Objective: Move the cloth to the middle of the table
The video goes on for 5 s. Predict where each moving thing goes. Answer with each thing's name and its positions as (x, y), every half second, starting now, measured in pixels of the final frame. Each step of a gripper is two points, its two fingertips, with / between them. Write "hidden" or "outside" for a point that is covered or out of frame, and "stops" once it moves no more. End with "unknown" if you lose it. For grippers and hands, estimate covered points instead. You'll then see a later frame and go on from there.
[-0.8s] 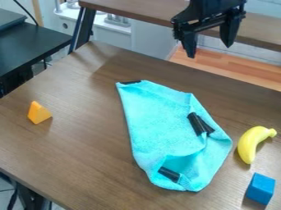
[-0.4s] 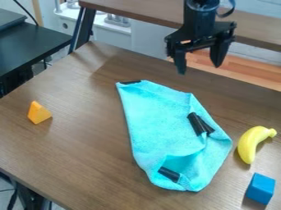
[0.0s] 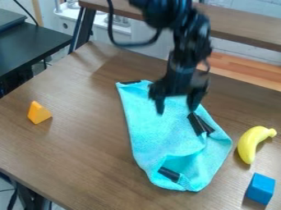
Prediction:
turquoise cloth: (172, 134) (172, 134) (174, 128) (177, 115) (173, 120) (165, 129) (159, 144) (155, 151) (168, 126) (177, 106) (173, 110)
black robot gripper: (160, 115)/(192, 111) (156, 125)/(187, 122) (156, 126)/(185, 124) (160, 114)/(187, 112) (155, 118)/(182, 117) (148, 126)/(176, 127) (139, 139)/(168, 142) (134, 146)/(164, 149) (151, 122)/(180, 121) (160, 105)/(185, 102) (155, 110)/(181, 109)

